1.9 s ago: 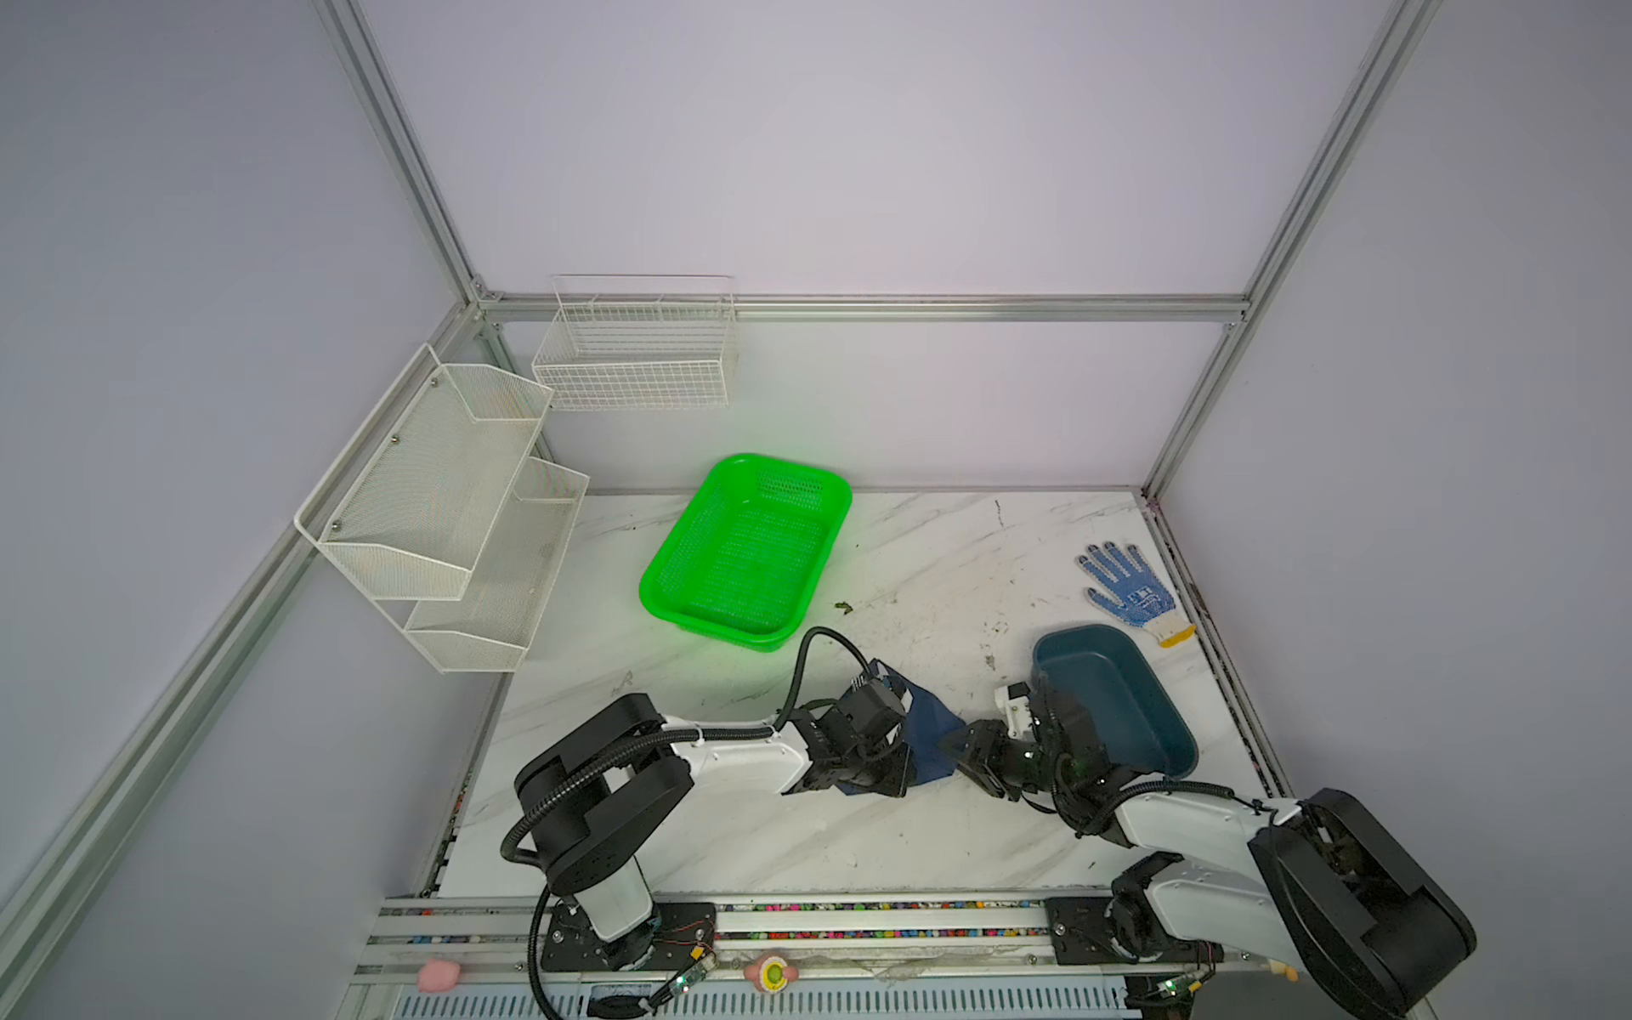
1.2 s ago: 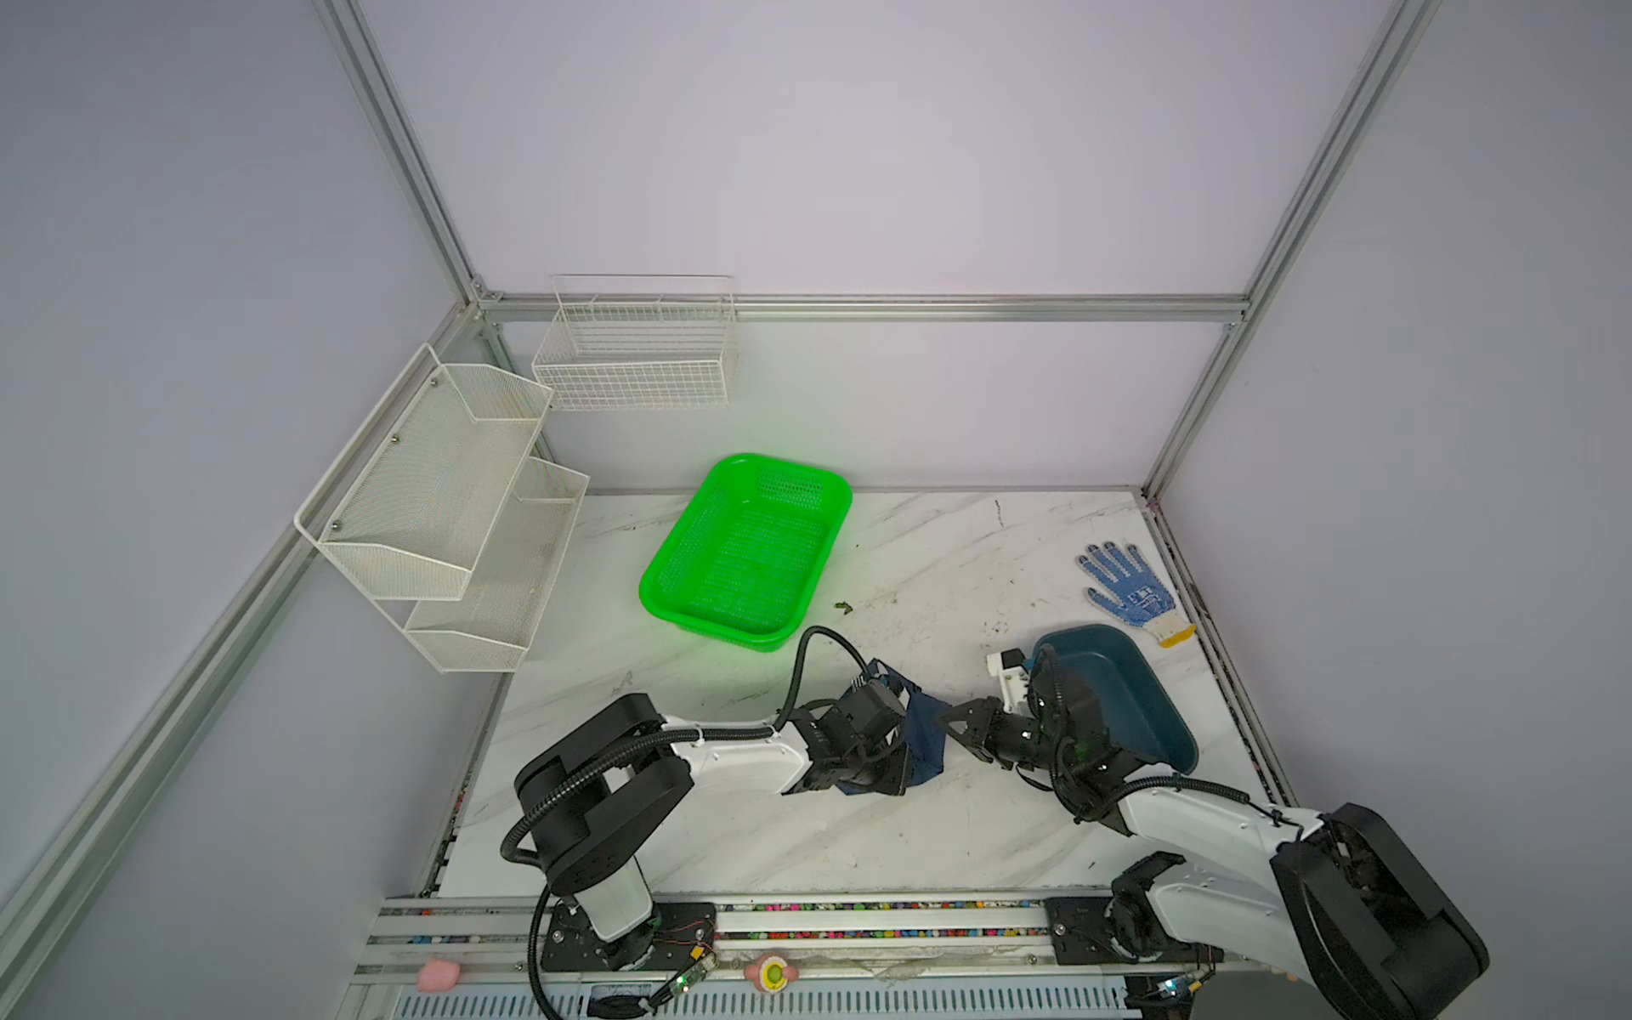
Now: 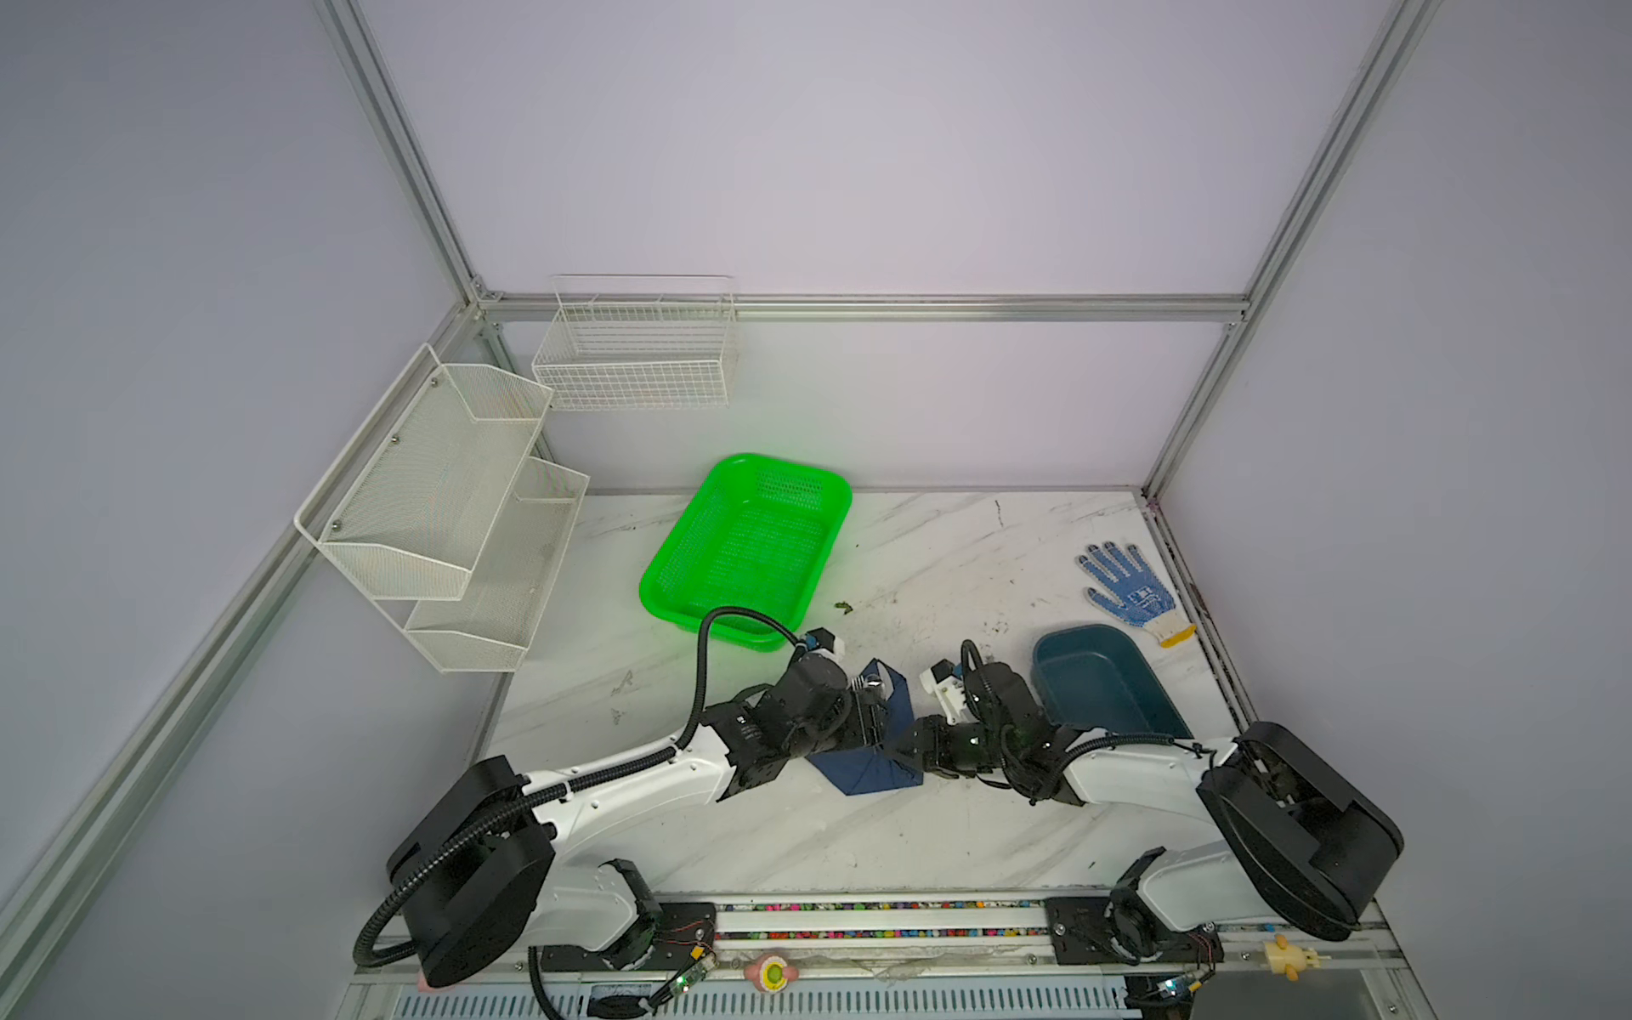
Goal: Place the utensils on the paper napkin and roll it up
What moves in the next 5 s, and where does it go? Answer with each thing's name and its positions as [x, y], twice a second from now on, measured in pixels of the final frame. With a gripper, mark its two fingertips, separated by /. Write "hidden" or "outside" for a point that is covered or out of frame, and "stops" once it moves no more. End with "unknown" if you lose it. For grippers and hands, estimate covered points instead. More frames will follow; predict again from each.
robot's left gripper: [852, 717]/[890, 710] [854, 736]/[890, 727] [855, 739]/[882, 733] [865, 738]/[875, 735] [880, 733]/[883, 732] [870, 732]/[891, 727] [863, 737]/[883, 732] [874, 732]/[879, 731] stops
robot's right gripper: [885, 750]/[898, 755] [887, 754]/[900, 758] [889, 754]/[902, 758] [894, 751]/[907, 755] [918, 763]/[925, 766] [911, 775]/[916, 777] [914, 769]/[919, 771] [905, 773]/[911, 774] [905, 771]/[911, 772] [898, 785]/[904, 787] [907, 742]/[913, 744]

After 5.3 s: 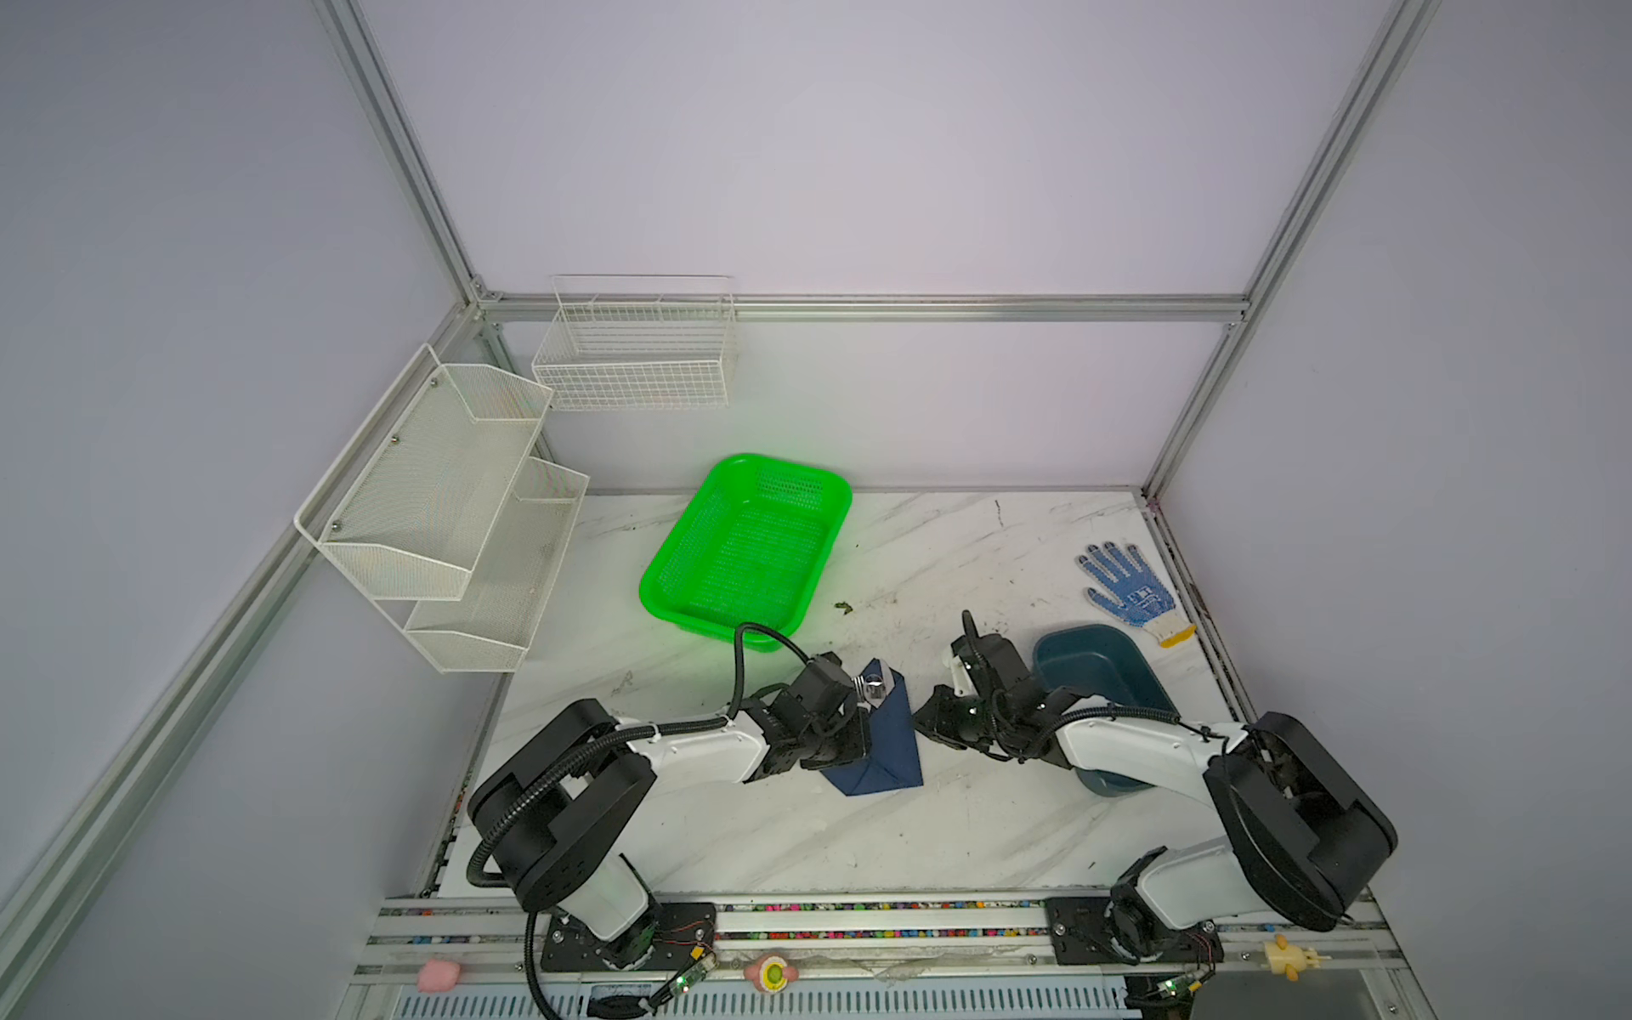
robot's left gripper: [868, 743]/[869, 743] [866, 749]/[867, 749] [864, 750]/[865, 750] [864, 751]/[865, 751] [865, 753]/[866, 753] [863, 753]/[865, 753] [863, 753]/[864, 752] [853, 747]/[869, 744] [791, 751]/[832, 740] [794, 756]/[825, 744] [807, 751]/[823, 743]
robot's right gripper: [910, 720]/[917, 723] [901, 718]/[908, 721] [907, 715]/[914, 718] [901, 780]/[904, 781] [899, 785]/[904, 787] [895, 756]/[900, 757] [880, 763]/[885, 764] stops

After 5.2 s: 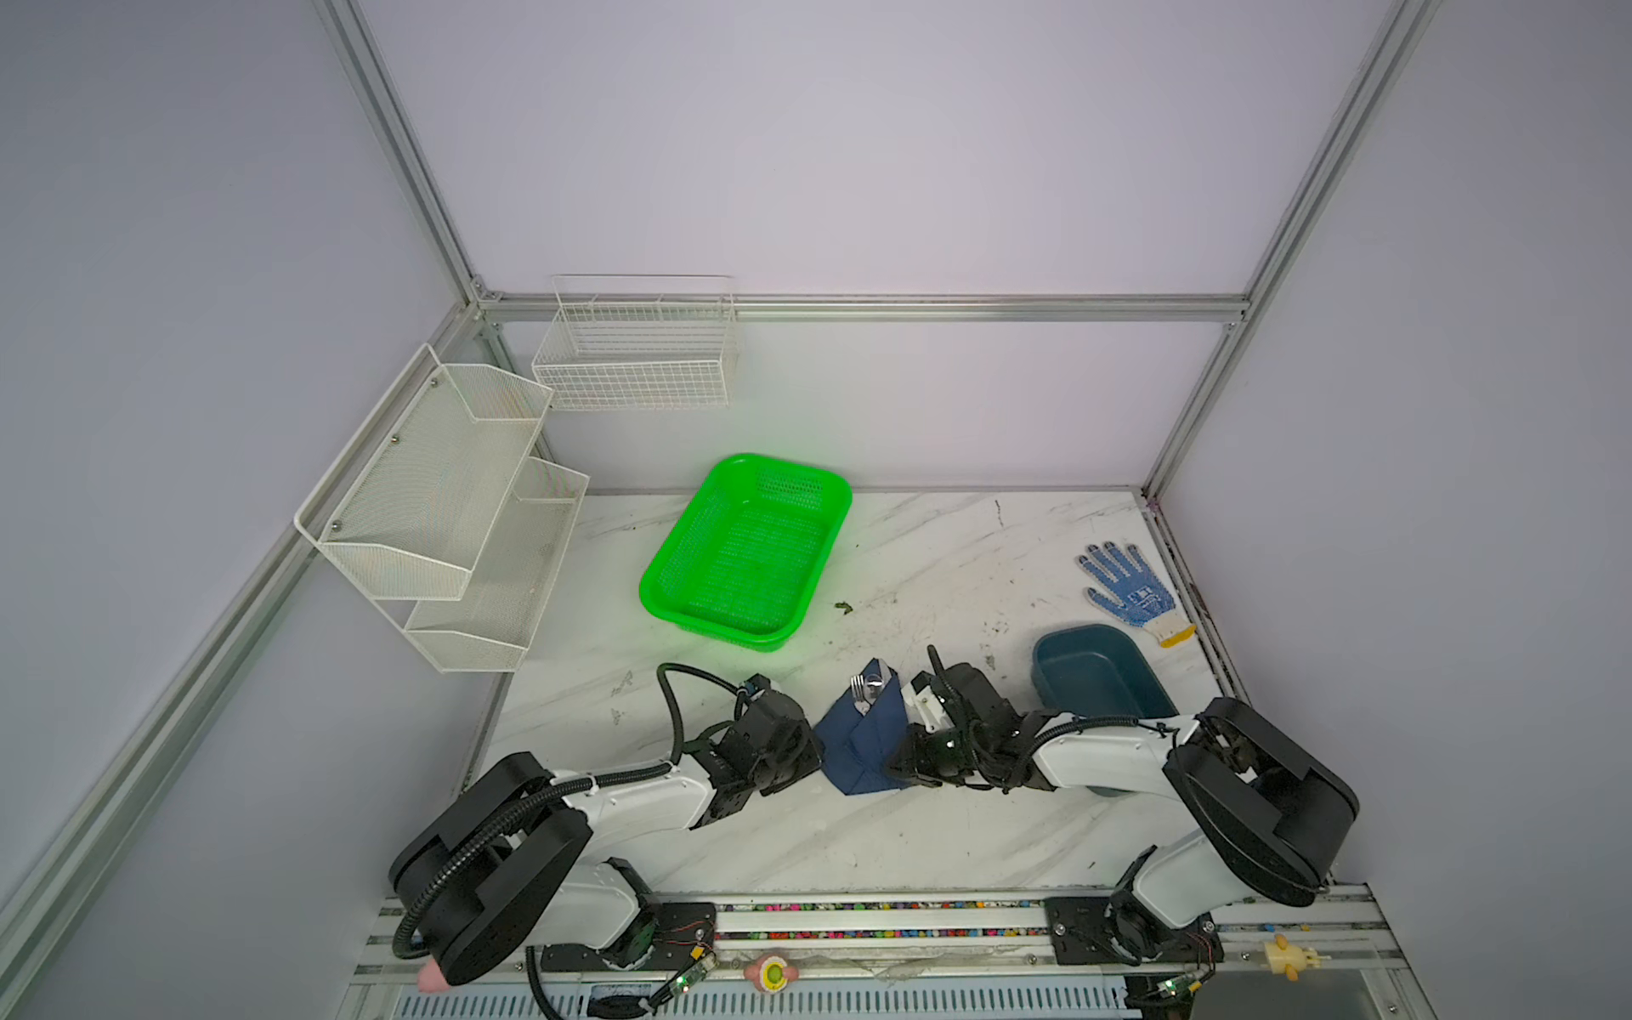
dark blue paper napkin: [867, 732] [869, 731] [874, 730] [880, 728] [886, 727] [890, 727] stops
robot's left gripper: [814, 750]/[823, 745] [824, 739]/[825, 739] [839, 734]/[840, 734] [863, 719]/[864, 718] [885, 715]/[887, 715] [895, 715]/[896, 715] [908, 715]/[909, 715] [914, 713]/[915, 713] [916, 718]/[918, 717] [932, 720]/[934, 719] [931, 722]/[933, 722]
robot's right gripper: [881, 769]/[885, 770] [879, 771]/[883, 772] [878, 770]/[882, 771] [878, 770]/[882, 771] [879, 769]/[883, 770] [889, 765]/[894, 767] [891, 768]/[896, 769] [905, 764]/[910, 765] [909, 767]/[913, 769] [906, 767]/[910, 769] [913, 760]/[924, 766]

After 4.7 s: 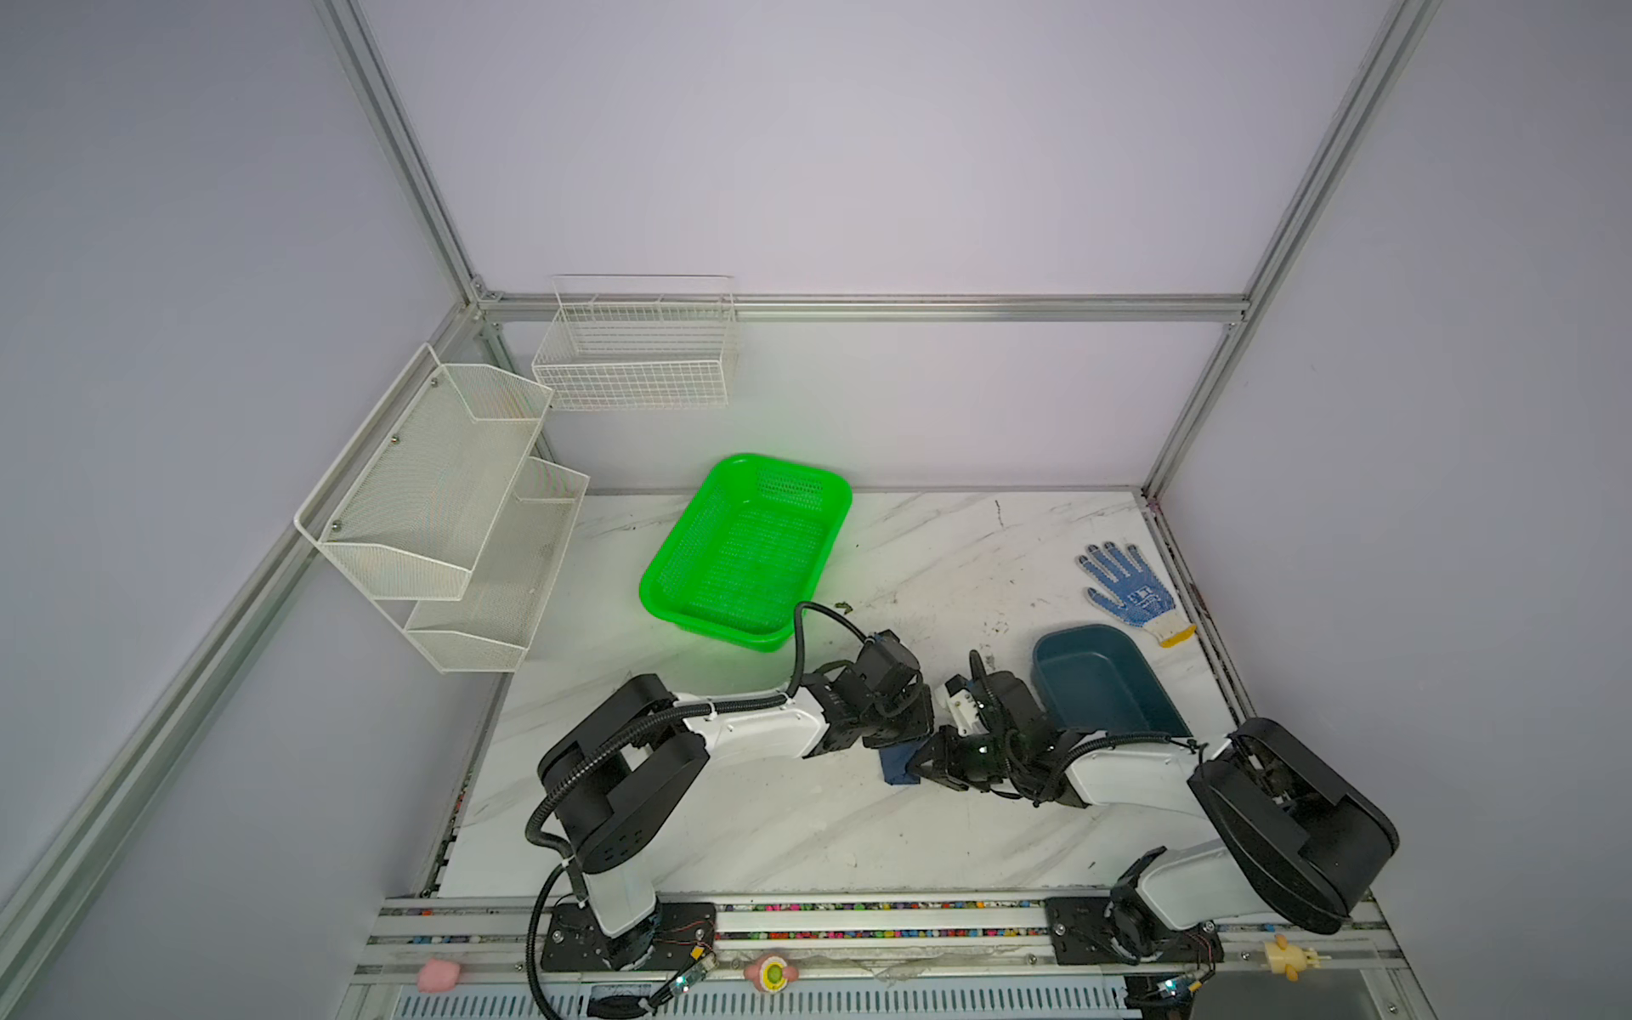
robot's left gripper: [931, 722]/[933, 722] [932, 722]/[933, 722] [934, 720]/[935, 720] [935, 713]/[936, 712] [937, 715]/[938, 715] [941, 721]/[944, 720] [901, 700]/[940, 694] [891, 707]/[919, 702] [879, 730]/[905, 725] stops

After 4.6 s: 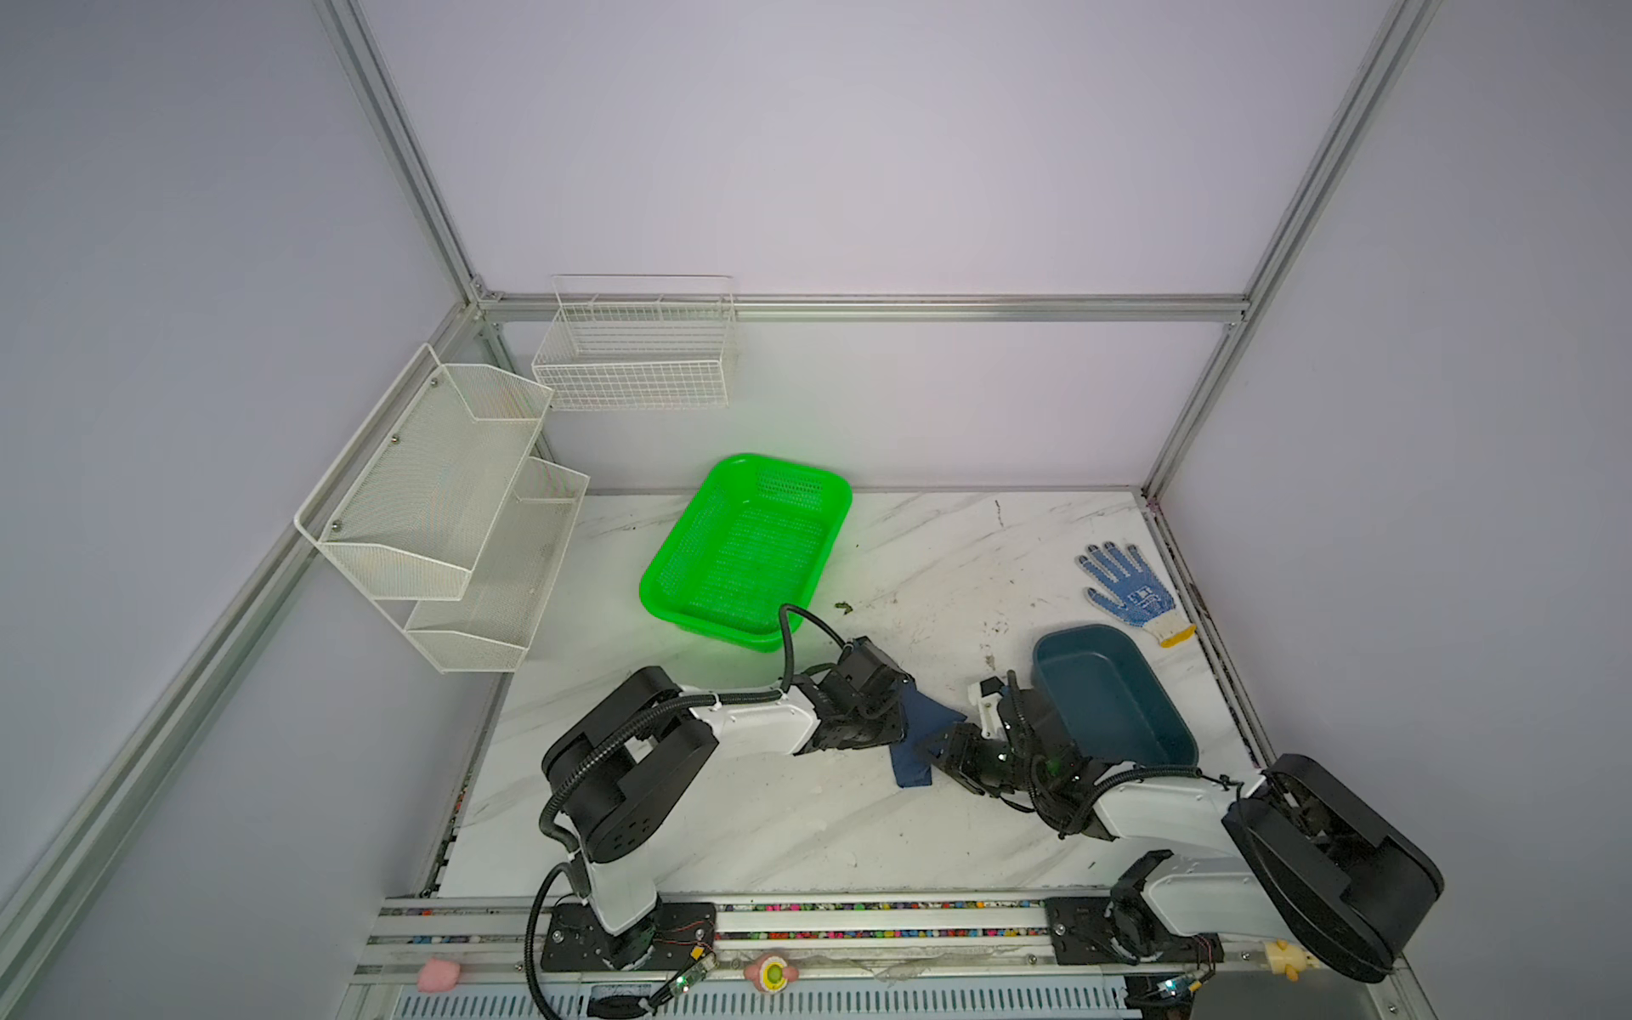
robot's left gripper: [889, 732]/[907, 728] [887, 733]/[905, 729] [854, 734]/[879, 722] [859, 735]/[887, 722] [873, 736]/[890, 728] [882, 738]/[896, 732] [875, 736]/[893, 728] [845, 721]/[868, 710] [846, 714]/[871, 701] [869, 720]/[897, 709] [877, 716]/[898, 709]
robot's right gripper: [917, 746]/[933, 759] [912, 740]/[922, 748] [902, 741]/[909, 745] [898, 741]/[906, 745] [905, 741]/[915, 749] [899, 732]/[909, 742] [901, 734]/[906, 738] [905, 711]/[909, 713] [907, 706]/[913, 707] stops

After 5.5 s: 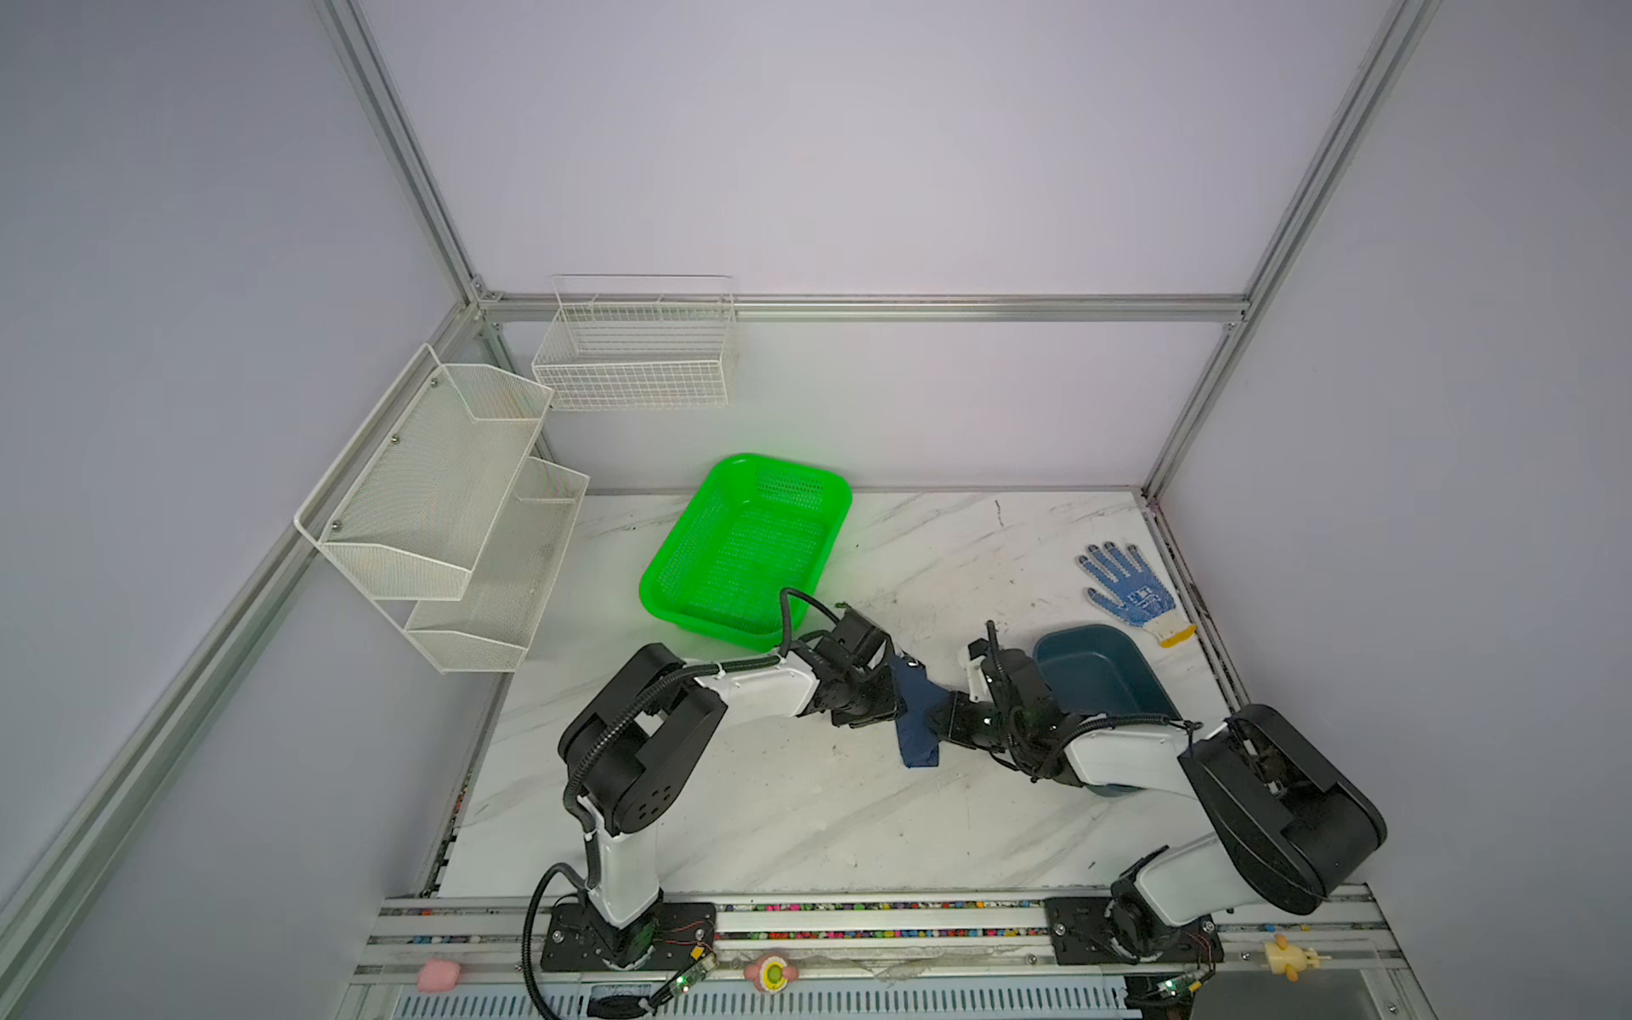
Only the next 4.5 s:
dark blue paper napkin: [918, 706] [918, 706] [918, 704] [918, 704] [919, 705] [923, 698] [930, 676] [937, 655] [933, 635] [926, 623]
metal utensils: [913, 704] hidden hidden hidden hidden hidden hidden [928, 637] [923, 622] [916, 611]
robot's left gripper: [886, 715]/[906, 710] [895, 712]/[913, 709] [898, 712]/[914, 709] [898, 711]/[914, 709] [898, 712]/[913, 709] [885, 711]/[905, 707] [857, 695]/[883, 688] [851, 667]/[889, 660] [877, 631]/[909, 637] [908, 615]/[922, 619]
robot's right gripper: [925, 716]/[929, 717] [924, 715]/[936, 719] [915, 708]/[930, 714] [915, 701]/[937, 711] [912, 703]/[922, 707] [916, 710]/[918, 711] [921, 704]/[923, 704] [932, 660]/[933, 660] [928, 632]/[929, 631] [922, 631]/[923, 630]

